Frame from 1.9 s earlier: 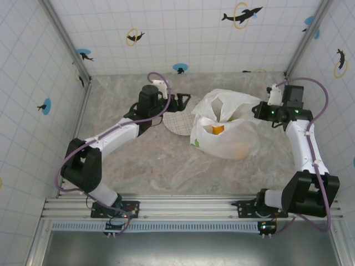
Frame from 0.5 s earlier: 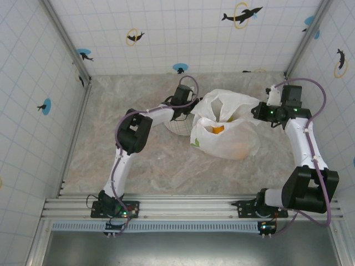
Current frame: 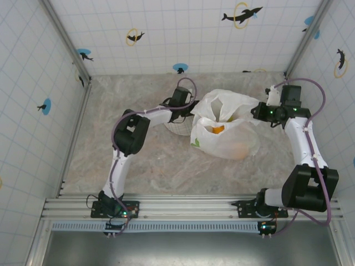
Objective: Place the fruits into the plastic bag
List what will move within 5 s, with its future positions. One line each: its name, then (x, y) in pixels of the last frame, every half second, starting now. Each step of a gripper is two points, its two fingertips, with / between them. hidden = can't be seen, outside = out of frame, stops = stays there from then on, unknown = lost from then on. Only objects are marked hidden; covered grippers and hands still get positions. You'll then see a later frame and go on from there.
green pear: hidden (177, 104) (199, 102) (218, 114) hidden hidden hidden hidden (207, 134) stops
round green fruit: (229, 120) (229, 120) (227, 119) (226, 119) (226, 118) hidden hidden hidden (225, 118) (223, 118) (220, 119)
robot's left gripper: (197, 110)/(205, 108) (171, 99)/(179, 97) (193, 93)/(202, 94) (219, 106)/(228, 111) (216, 115)/(224, 122) (225, 127)/(232, 134) (225, 129)/(234, 138) (224, 122)/(235, 133) (215, 114)/(228, 124) (210, 105)/(223, 113) (206, 108)/(215, 114)
robot's right gripper: (251, 111)/(251, 111) (250, 111)/(250, 111) (246, 110)/(246, 110) (241, 110)/(241, 110) (240, 101)/(240, 101) (240, 102)/(240, 102) (243, 105)/(243, 105) (243, 107)/(243, 107) stops

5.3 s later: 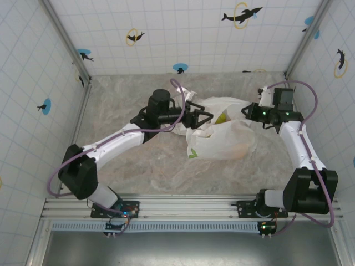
white plastic bag: (221, 129) (220, 129) (222, 126) (231, 115) (241, 104) (237, 111) (233, 114) (229, 116) (229, 116) (228, 117) (224, 120)
orange: hidden hidden hidden (220, 122) (229, 114) hidden hidden (221, 120) stops
round green fruit: (221, 119) (221, 118) (221, 117) (222, 114) (227, 108) (226, 110) stops
robot's left gripper: (205, 109)/(212, 117) (171, 120)/(185, 119) (186, 134)/(193, 133) (215, 112)/(215, 112) (226, 103)/(226, 103) (220, 101)/(220, 101) (206, 100)/(218, 102) (170, 102)/(187, 105) (122, 123)/(141, 118) (103, 139)/(122, 131) (102, 143)/(121, 138)
robot's right gripper: (242, 110)/(242, 110) (241, 110)/(241, 110) (241, 110)/(241, 110) (252, 95)/(252, 95) (264, 88)/(264, 88) (257, 99)/(257, 99) (252, 90)/(265, 95) (267, 81)/(288, 87) (272, 114)/(292, 124) (265, 132)/(283, 142) (258, 134)/(278, 141)

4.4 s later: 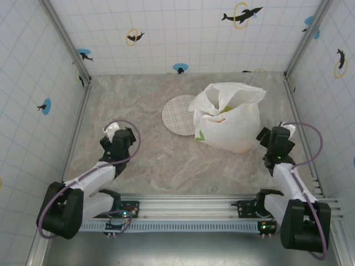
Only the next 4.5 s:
white plastic bag: (229, 116) (224, 119) (220, 122) stops
robot's left gripper: (107, 136)/(125, 128) (102, 144)/(121, 138) (102, 142)/(121, 138) (105, 141)/(124, 137) stops
robot's right gripper: (266, 129)/(284, 140) (259, 133)/(279, 140) (254, 136)/(274, 141) (252, 136)/(272, 141) stops

